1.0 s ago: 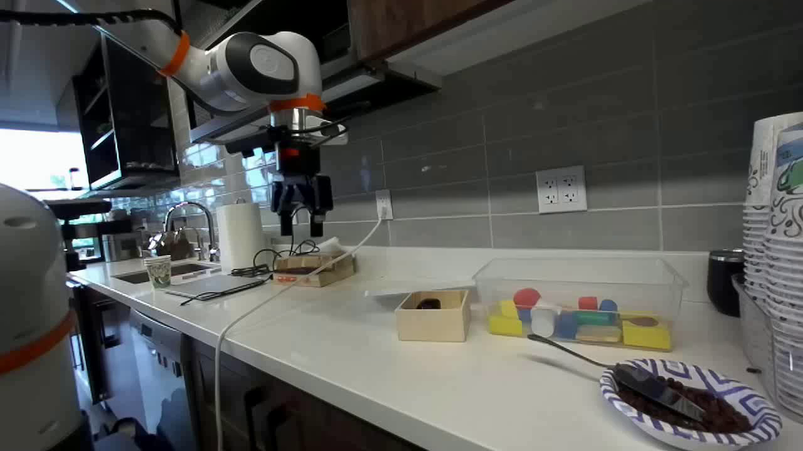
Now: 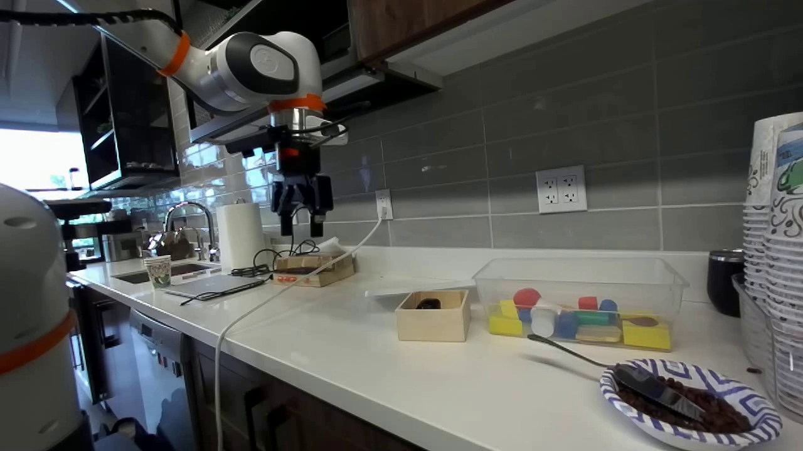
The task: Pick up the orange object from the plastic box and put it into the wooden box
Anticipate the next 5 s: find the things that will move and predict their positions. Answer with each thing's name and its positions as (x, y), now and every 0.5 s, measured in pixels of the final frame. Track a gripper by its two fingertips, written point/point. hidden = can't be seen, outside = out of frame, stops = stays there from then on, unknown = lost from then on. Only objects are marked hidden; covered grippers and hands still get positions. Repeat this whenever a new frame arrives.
gripper: (318, 237)/(290, 236) (342, 221)/(313, 220) (404, 199)/(372, 199) (463, 211)/(430, 212) (502, 237)/(467, 234) (530, 245)/(495, 242) (533, 263)/(500, 258) (537, 275)/(504, 268) (539, 290)/(507, 281) (537, 301)/(512, 292) (529, 303)/(519, 300)

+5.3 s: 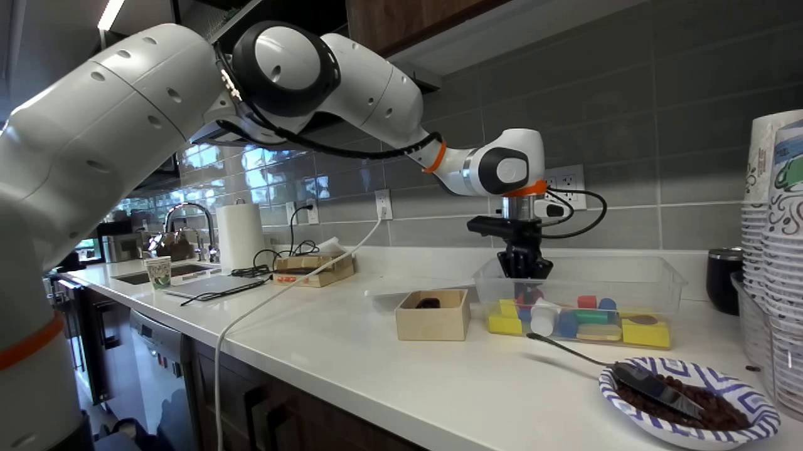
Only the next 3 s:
orange round toy: (528, 301) (514, 287) (494, 273) (458, 266) (432, 268) (433, 275) (434, 283)
gripper: (529, 302)/(521, 299) (520, 285)/(513, 283) (493, 276)/(487, 273) (452, 267)/(447, 265) (416, 267)/(412, 265) (416, 272)/(410, 270) (430, 283)/(423, 282)

